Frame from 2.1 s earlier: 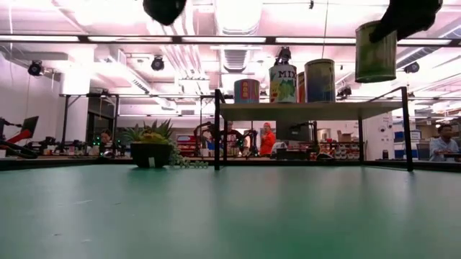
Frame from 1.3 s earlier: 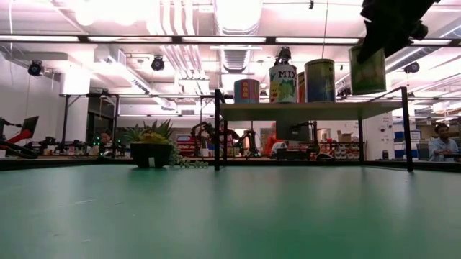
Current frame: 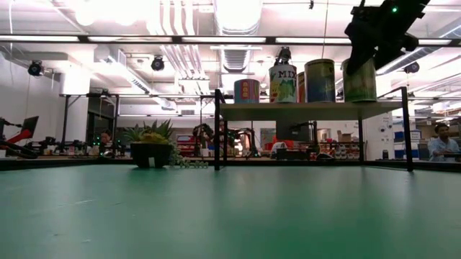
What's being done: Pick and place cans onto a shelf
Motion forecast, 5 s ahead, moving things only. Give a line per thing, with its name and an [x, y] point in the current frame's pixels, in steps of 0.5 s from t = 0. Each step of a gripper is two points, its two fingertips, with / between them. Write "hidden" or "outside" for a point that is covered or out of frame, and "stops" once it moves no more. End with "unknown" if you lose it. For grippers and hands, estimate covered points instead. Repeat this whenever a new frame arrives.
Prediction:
robot's left gripper: outside outside outside outside outside outside outside outside outside outside [72, 21]/[72, 21]
robot's right gripper: [347, 76]/[366, 76] [343, 42]/[360, 48] [368, 61]/[375, 66] [372, 67]/[372, 67] [359, 44]/[359, 44] [343, 62]/[343, 62] [357, 62]/[357, 62] [361, 61]/[361, 61] [348, 34]/[348, 34] outside outside

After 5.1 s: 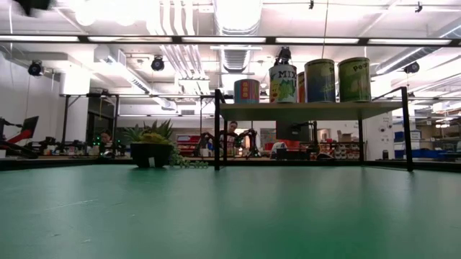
blue and yellow-green can: hidden hidden hidden hidden hidden [166, 109] [264, 153] [264, 154] [268, 154] [282, 154] [303, 125]
robot's left gripper: [32, 16]/[32, 16] outside outside outside outside [146, 3]/outside outside [216, 35]/[216, 24] [242, 108]/[257, 106] [262, 109]/[283, 106] [281, 141]/[309, 137]

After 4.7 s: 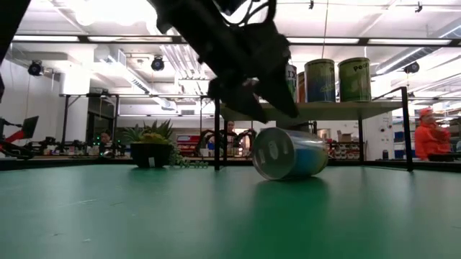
blue and yellow-green can: [290, 154] [311, 105] [332, 56] [349, 17] hidden hidden [206, 0] [206, 0] [207, 0] [209, 1] [210, 1]
robot's left gripper: [266, 119]/[290, 113] [284, 152]/[313, 150] [290, 154]/[309, 154] [321, 2]/outside outside outside outside outside outside outside outside

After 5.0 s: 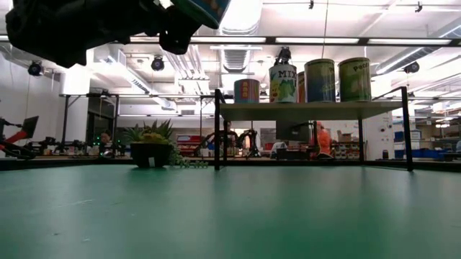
blue and yellow-green can: [210, 1] [210, 1] [238, 1] [267, 6] [299, 25] [333, 51] [349, 81] [348, 86] stops
robot's right gripper: outside outside outside outside [299, 10]/[309, 16] [330, 44]/[340, 45] [344, 70]/[354, 71] [335, 79]/[345, 83] [334, 82]/[345, 87] [331, 74]/[343, 79] [339, 56]/[348, 60]

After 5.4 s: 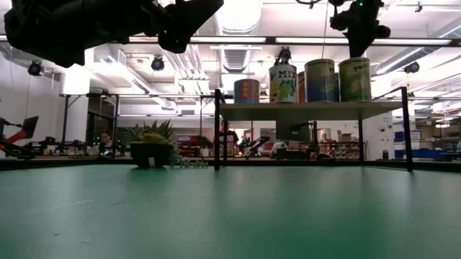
robot's right gripper: [353, 64]/[354, 64] [354, 74]/[354, 74] [352, 84]/[352, 84] [351, 85]/[351, 85] [370, 78]/[370, 78] [364, 54]/[365, 54] [354, 57]/[355, 57] [347, 72]/[347, 72] [347, 71]/[347, 71] [347, 70]/[347, 71] [347, 66]/[347, 66]

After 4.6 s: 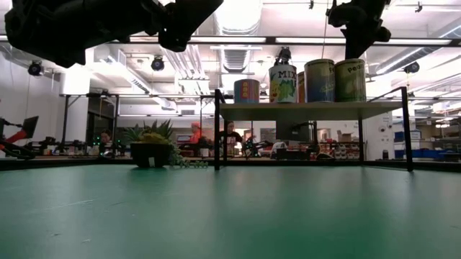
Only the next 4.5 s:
robot's right gripper: [347, 70]/[347, 71] [346, 64]/[346, 64] [334, 57]/[334, 58] [330, 78]/[330, 78] [331, 80]/[331, 80] [331, 78]/[331, 78] [334, 52]/[334, 52] [368, 64]/[368, 64] [363, 71]/[363, 71] [362, 71]/[362, 71]

